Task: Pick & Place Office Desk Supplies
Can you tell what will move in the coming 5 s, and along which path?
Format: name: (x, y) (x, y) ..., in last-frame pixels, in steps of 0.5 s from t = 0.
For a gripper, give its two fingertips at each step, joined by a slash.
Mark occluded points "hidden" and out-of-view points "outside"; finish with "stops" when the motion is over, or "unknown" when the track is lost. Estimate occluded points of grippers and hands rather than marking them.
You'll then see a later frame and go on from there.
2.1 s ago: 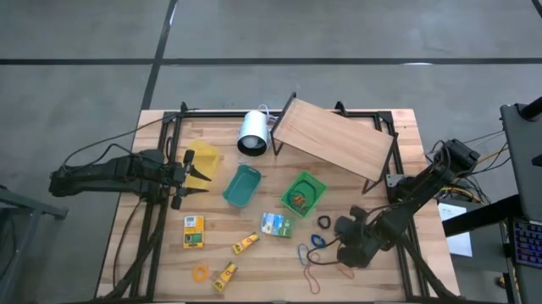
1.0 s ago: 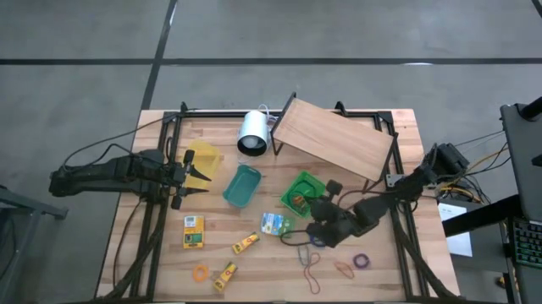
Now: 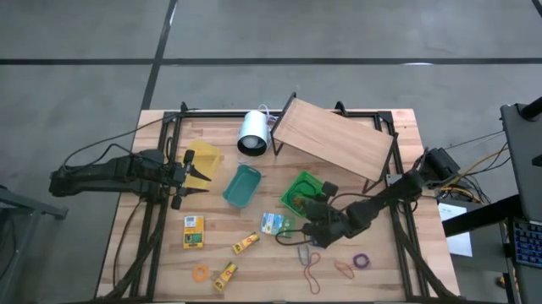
grey-blue rubber band: (303, 254) (303, 254) (303, 254) (303, 254) (303, 254) (303, 254) (303, 254) (303, 254) (305, 246) (303, 216) (300, 205)
robot's right gripper: (300, 200)/(303, 195) (303, 214)/(305, 208) (307, 235)/(307, 230) (304, 245)/(304, 240) (301, 248)/(301, 242) (301, 248)/(302, 243) (301, 247)/(301, 245) (302, 246)/(302, 246) (303, 239)/(303, 239) (302, 203)/(302, 203) (301, 199)/(301, 199)

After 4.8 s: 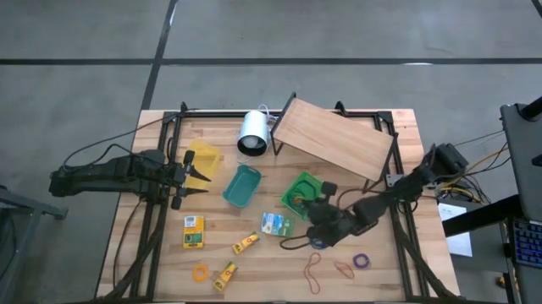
robot's right gripper: (301, 201)/(301, 201) (301, 199)/(301, 199) (300, 199)/(300, 199) (299, 199)/(301, 196) (297, 201)/(301, 193) (297, 204)/(301, 195) (306, 235)/(307, 228) (322, 263)/(325, 258) (332, 274)/(336, 270) (335, 269)/(340, 265) (333, 267)/(337, 263)

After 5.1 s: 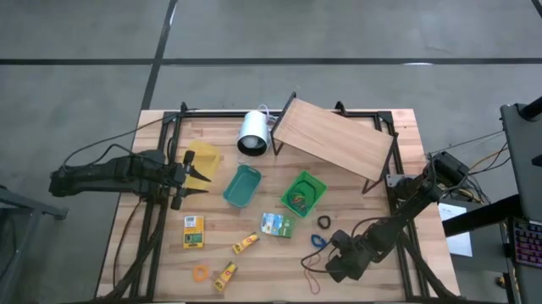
orange-brown rubber band: hidden hidden hidden hidden hidden hidden (321, 203) (317, 194) (311, 190) (305, 195) (302, 198)
robot's right gripper: (333, 267)/(337, 263) (333, 272)/(337, 267) (335, 273)/(339, 269) (338, 274)/(340, 272) (339, 272)/(339, 272) (330, 261)/(330, 261) (319, 214)/(319, 214) (317, 192)/(317, 192) (308, 192)/(308, 192) (305, 194)/(305, 194) (303, 194)/(305, 193)

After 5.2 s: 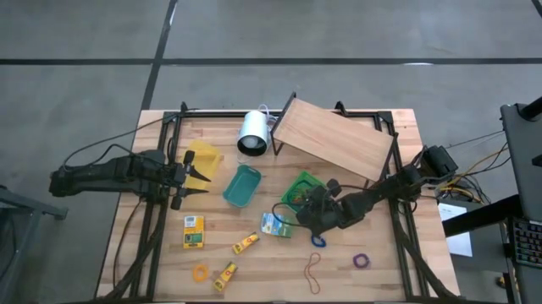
robot's right gripper: (301, 196)/(306, 192) (298, 205)/(302, 198) (304, 244)/(306, 238) (312, 250)/(316, 246) (316, 260)/(321, 258) (316, 259)/(321, 256) (317, 259)/(322, 255) (317, 257)/(322, 254) (317, 258)/(322, 255) stops

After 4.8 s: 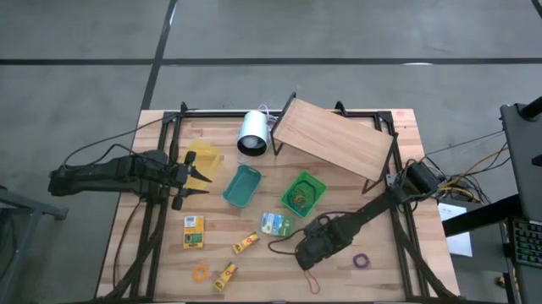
long red rubber band: (312, 273) (312, 273) (321, 271) (321, 271) (323, 270) (318, 255) (309, 223) (305, 208) (304, 203) (304, 197) (302, 193)
robot's right gripper: (315, 258)/(318, 257) (322, 258)/(325, 257) (326, 255)/(329, 253) (326, 254)/(327, 253) (327, 254)/(327, 254) (319, 244)/(319, 244) (310, 213)/(310, 213) (307, 198)/(307, 198) (307, 193)/(307, 193) (305, 188)/(305, 188) (310, 187)/(310, 187)

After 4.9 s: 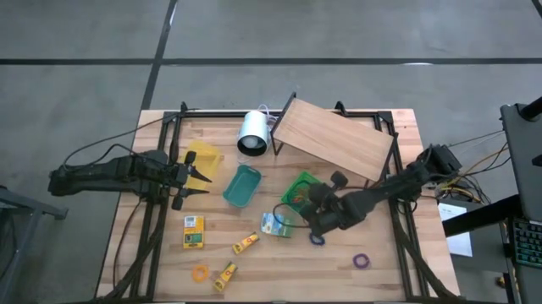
robot's right gripper: (310, 186)/(310, 186) (305, 194)/(306, 194) (302, 197)/(304, 195) (300, 199)/(306, 193) (301, 200)/(306, 194) (303, 211)/(307, 203) (308, 208)/(312, 199) (321, 203)/(322, 193) (338, 198)/(338, 187) stops

